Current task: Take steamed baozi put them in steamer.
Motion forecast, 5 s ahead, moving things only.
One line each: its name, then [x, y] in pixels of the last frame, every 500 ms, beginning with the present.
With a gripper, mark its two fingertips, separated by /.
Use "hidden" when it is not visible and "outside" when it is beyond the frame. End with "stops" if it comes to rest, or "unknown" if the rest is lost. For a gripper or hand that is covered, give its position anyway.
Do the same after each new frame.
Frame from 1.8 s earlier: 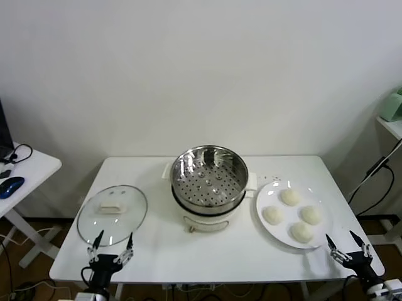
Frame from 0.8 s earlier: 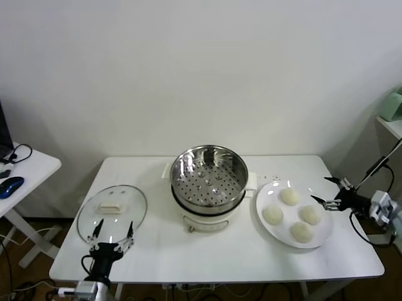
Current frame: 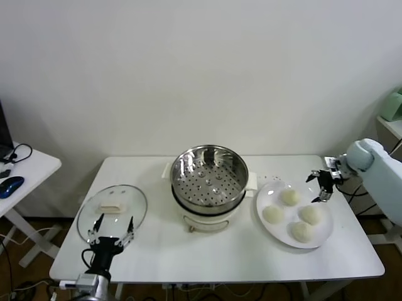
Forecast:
white baozi: [290, 196] [290, 196] [290, 196] [289, 196] [289, 188] [278, 162] [248, 149] [218, 156] [210, 163] [212, 167] [213, 166]
robot's left gripper: [103, 214]/[132, 216] [102, 213]/[130, 215] [102, 214]/[130, 216] [102, 214]/[130, 216] [102, 214]/[130, 216] [104, 214]/[132, 217] [108, 215]/[136, 218] [109, 216]/[136, 219] [111, 219]/[139, 223] stops
robot's right gripper: [306, 184]/[311, 204] [294, 187]/[300, 205] [290, 188]/[296, 207] [289, 191]/[294, 206] [289, 181]/[294, 197] [273, 149]/[285, 163] [233, 144]/[251, 153] [204, 155]/[223, 158] [201, 161]/[219, 163] [203, 165]/[221, 167] [200, 165]/[222, 168]

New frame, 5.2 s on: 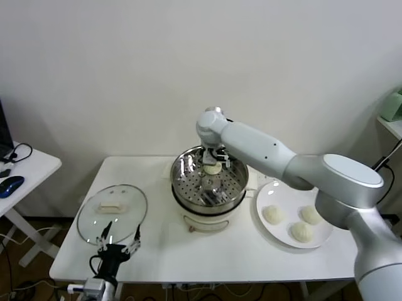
white baozi: [273, 214] [273, 214] [273, 214] [273, 214] [273, 214] [273, 214] [274, 205] [276, 194] [252, 186] [222, 179] [192, 171]
robot's left gripper: [112, 222]/[139, 224] [113, 217]/[141, 219] [112, 212]/[139, 214] [105, 216]/[133, 217] [103, 219]/[131, 219] [103, 219]/[131, 219] [103, 219]/[131, 219] [104, 219]/[132, 219] [109, 216]/[137, 217] stops
robot's right gripper: [201, 162]/[223, 165] [228, 146]/[248, 159] [274, 160]/[285, 181] [280, 192]/[289, 212] [271, 204]/[280, 224] [270, 207]/[278, 227] [271, 208]/[277, 223] [273, 191]/[279, 207] [262, 148]/[266, 165] [214, 148]/[218, 164] [191, 166]/[196, 182]

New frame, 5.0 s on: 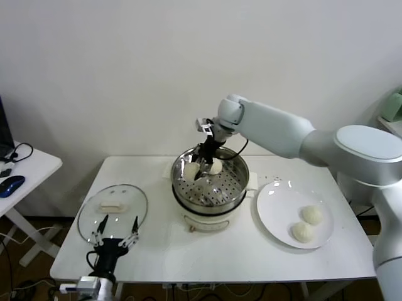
white baozi: [192, 171] [193, 175] [193, 178] stops
white baozi: [303, 232] [303, 232] [303, 232] [303, 232] [303, 232] [303, 232] [303, 232] [303, 232] [303, 232] [298, 226] [276, 200]
robot's left gripper: [108, 215]/[136, 216] [109, 216]/[137, 217] [109, 217]/[137, 218] [109, 217]/[137, 218] [110, 216]/[138, 217] [110, 218]/[139, 219] [108, 222]/[136, 223] [108, 224]/[136, 225] [110, 222]/[138, 223] [111, 221]/[139, 222] [114, 219]/[142, 221]
robot's right gripper: [191, 166]/[196, 182] [193, 172]/[197, 187] [192, 173]/[197, 190] [195, 168]/[202, 187] [231, 153]/[240, 173] [286, 182]/[297, 204] [300, 209]/[310, 232] [301, 219]/[311, 241] [299, 222]/[309, 244] [298, 222]/[306, 241] [287, 193]/[298, 211]

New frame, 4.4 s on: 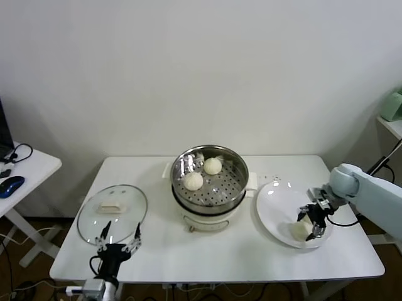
white baozi: [302, 231] [280, 205] [259, 179] [238, 161] [224, 178] [210, 194] stops
robot's right gripper: [298, 223]/[307, 242] [290, 203]/[300, 221] [265, 157]/[283, 171] [224, 158]/[246, 163] [201, 181]/[223, 181] [199, 195]/[221, 193] [199, 198]/[222, 196] [200, 191]/[225, 190] [233, 164]/[256, 174] [286, 170]/[300, 190] [308, 194]/[320, 215]

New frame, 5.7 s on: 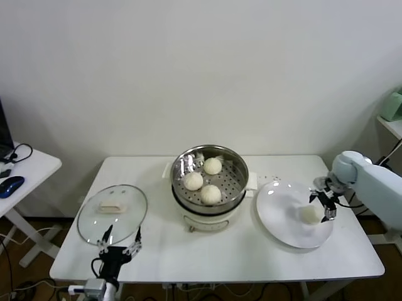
white baozi: [312, 214] [310, 214] [309, 212] [300, 194] [277, 159] [257, 165] [237, 171] [227, 176] [230, 179] stops
robot's right gripper: [311, 204]/[323, 224] [307, 206]/[318, 226] [308, 207]/[317, 224] [301, 193]/[308, 210] [276, 149]/[278, 165] [236, 144]/[239, 160] [221, 163]/[224, 179] [226, 170]/[231, 185] [229, 172]/[233, 188] [227, 171]/[233, 189] [225, 163]/[230, 181]

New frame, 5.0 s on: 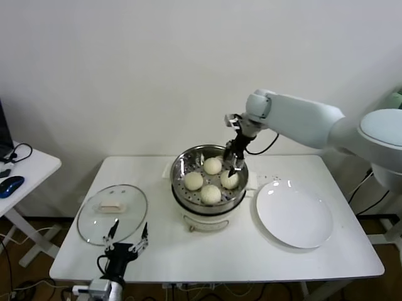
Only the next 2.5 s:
robot's left gripper: [118, 220]/[146, 222] [116, 216]/[144, 218] [114, 208]/[142, 210] stops
robot's right gripper: [225, 163]/[230, 181] [235, 144]/[238, 164] [249, 135]/[244, 155] [263, 129]/[248, 147] [286, 154]/[263, 164] [303, 197]/[277, 202]

